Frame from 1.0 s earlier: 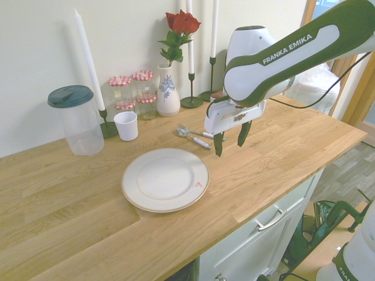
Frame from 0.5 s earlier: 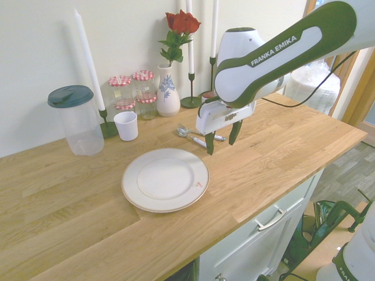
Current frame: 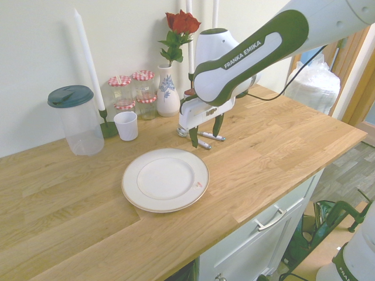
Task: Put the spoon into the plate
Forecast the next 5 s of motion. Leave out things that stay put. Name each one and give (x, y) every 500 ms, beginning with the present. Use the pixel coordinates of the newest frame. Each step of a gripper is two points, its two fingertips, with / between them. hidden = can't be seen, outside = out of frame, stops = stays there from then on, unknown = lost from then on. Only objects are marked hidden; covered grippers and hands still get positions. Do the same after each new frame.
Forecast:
spoon with white handle: (193, 138) (193, 138) (193, 139) (191, 141) (189, 141) (189, 128) (187, 150) (182, 173) (177, 181) (175, 183) (173, 183)
gripper: (214, 134)/(197, 144) (208, 139)/(191, 148) (204, 141)/(190, 148) (201, 142)/(193, 147) (197, 144)/(196, 144) (195, 121)/(194, 122) (195, 157)/(194, 157) (189, 179)/(188, 180) (185, 185)/(184, 186) (183, 186)/(182, 186) (180, 178)/(176, 180)

